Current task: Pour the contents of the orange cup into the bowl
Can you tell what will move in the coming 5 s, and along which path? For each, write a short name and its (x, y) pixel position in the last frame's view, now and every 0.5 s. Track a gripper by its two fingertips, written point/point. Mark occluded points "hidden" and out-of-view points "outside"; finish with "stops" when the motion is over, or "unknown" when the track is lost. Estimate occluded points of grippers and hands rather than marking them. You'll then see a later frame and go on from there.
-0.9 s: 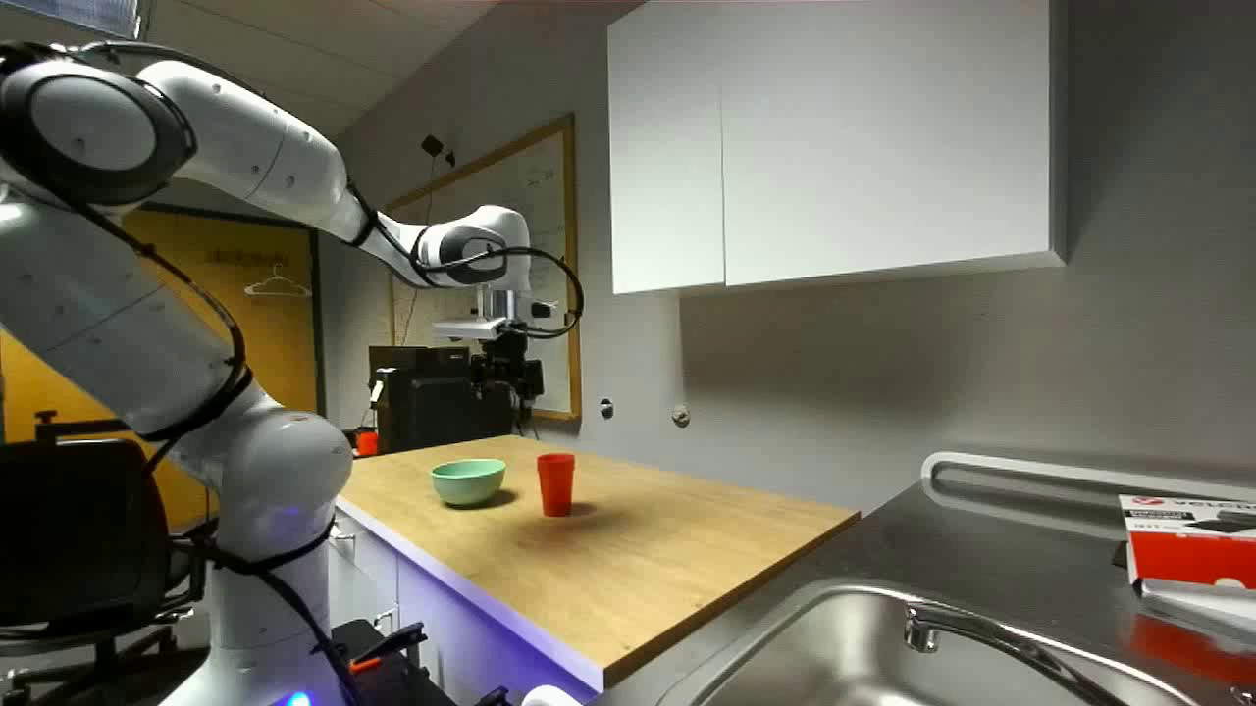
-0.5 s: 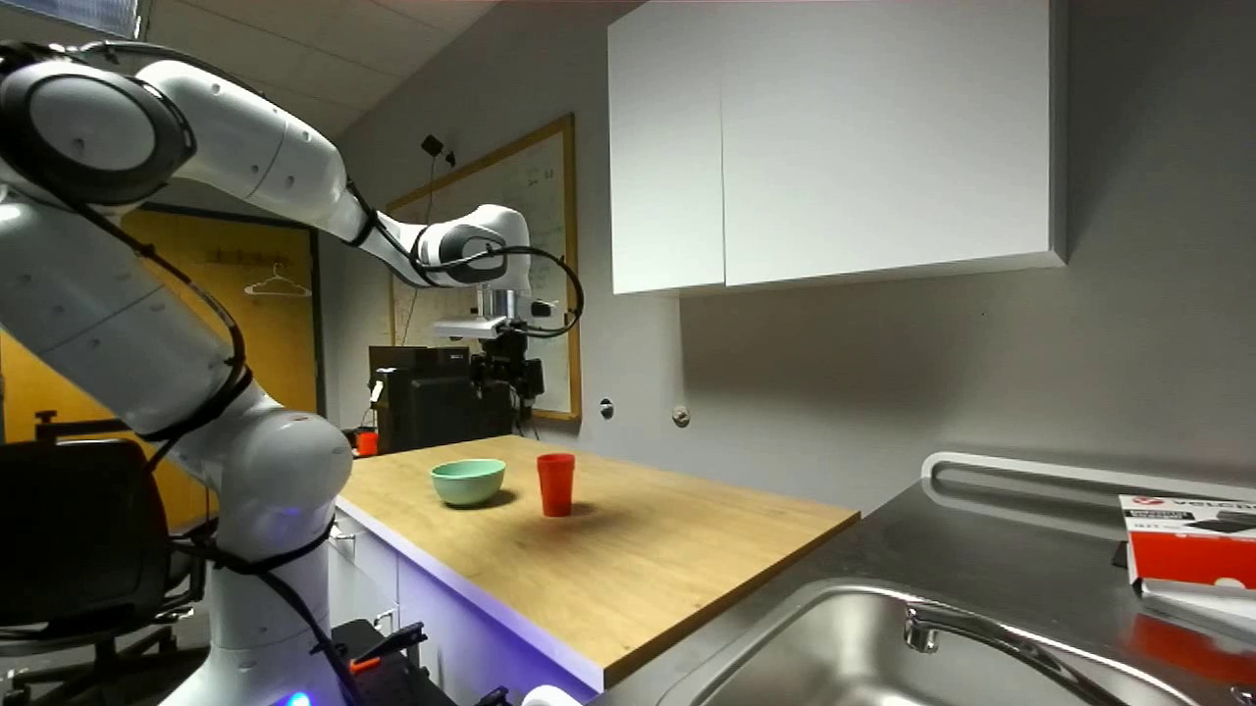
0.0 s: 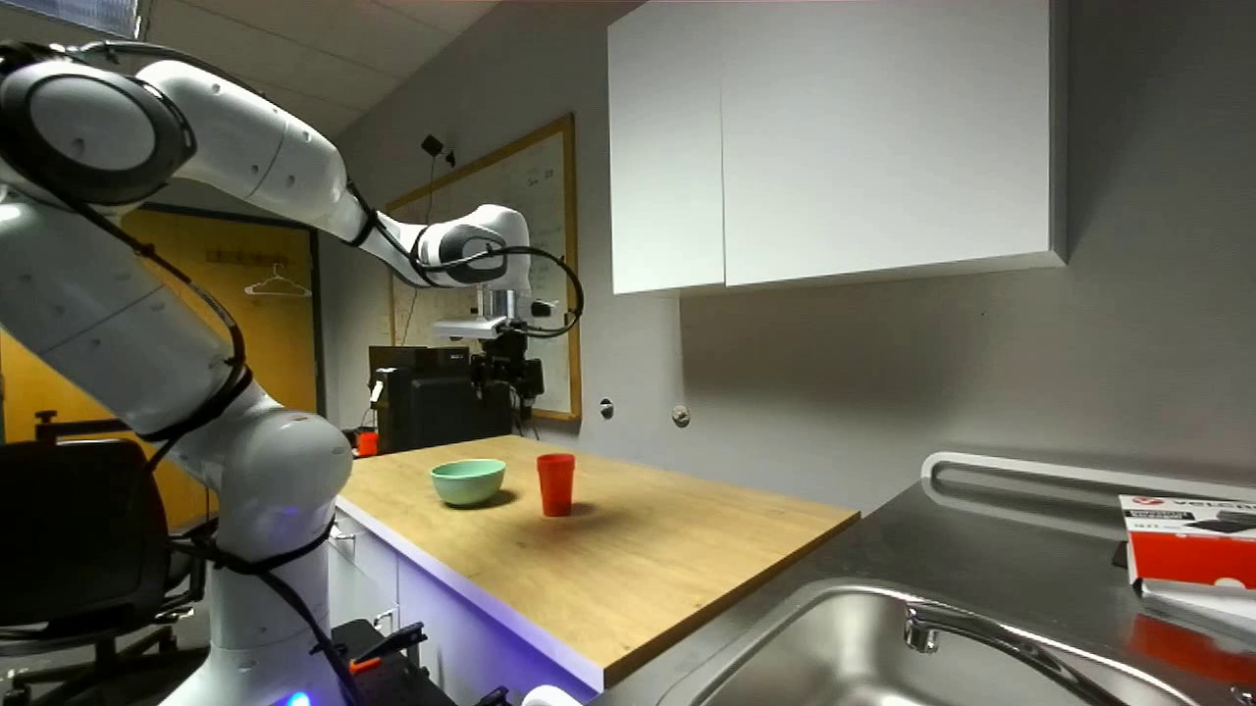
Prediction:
orange plastic cup: (555, 484) (555, 484) (555, 484) (555, 484) (555, 484) (559, 482) (563, 479) (543, 466) (525, 445) (503, 432) (492, 423)
gripper: (526, 418)/(490, 412) (542, 425)/(507, 419) (574, 440)/(541, 433) (593, 462)/(560, 453) (599, 481)/(571, 472) (591, 488)/(582, 485) (582, 474)/(580, 473) (555, 458)/(553, 459) (543, 428)/(541, 429) (510, 417)/(509, 419) (494, 405)/(493, 408)

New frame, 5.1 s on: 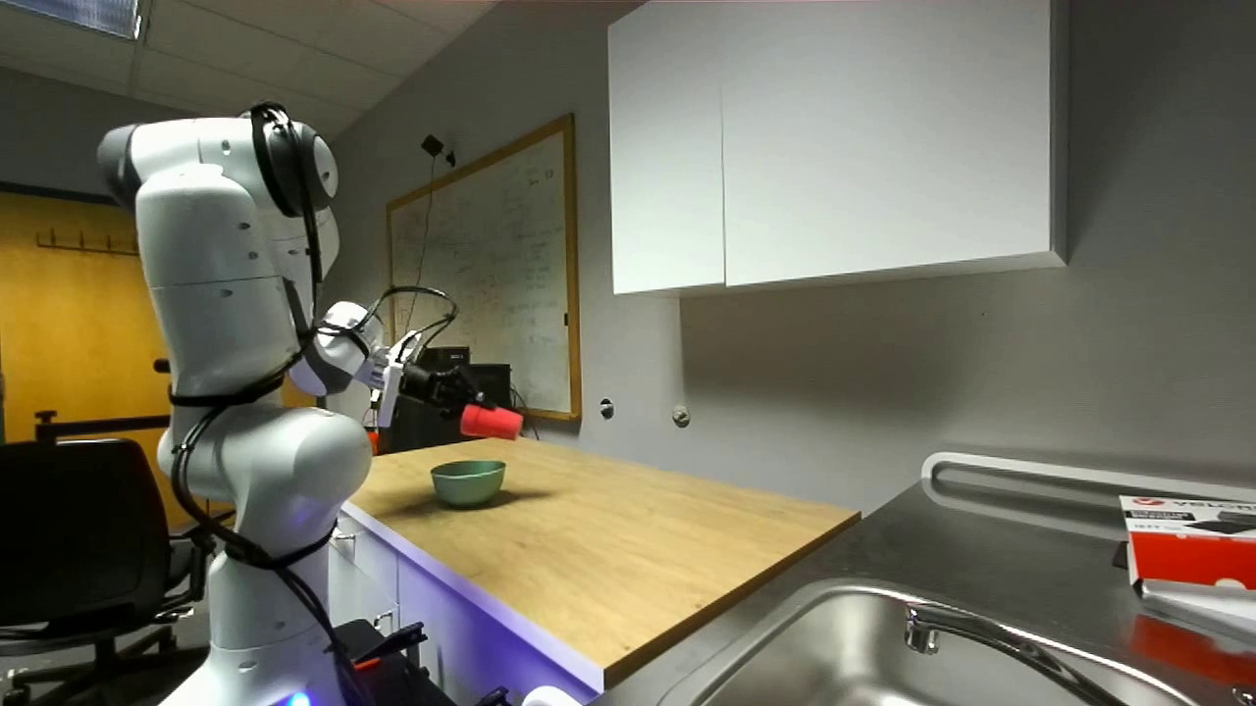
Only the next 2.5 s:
orange plastic cup: (491, 422) (494, 414) (496, 408) (498, 402) (499, 396) (499, 385)
gripper: (493, 404)/(493, 406) (492, 395)/(492, 397) (495, 387)/(495, 390) (494, 385)/(494, 387) (492, 379)/(493, 381) (489, 369)/(490, 371)

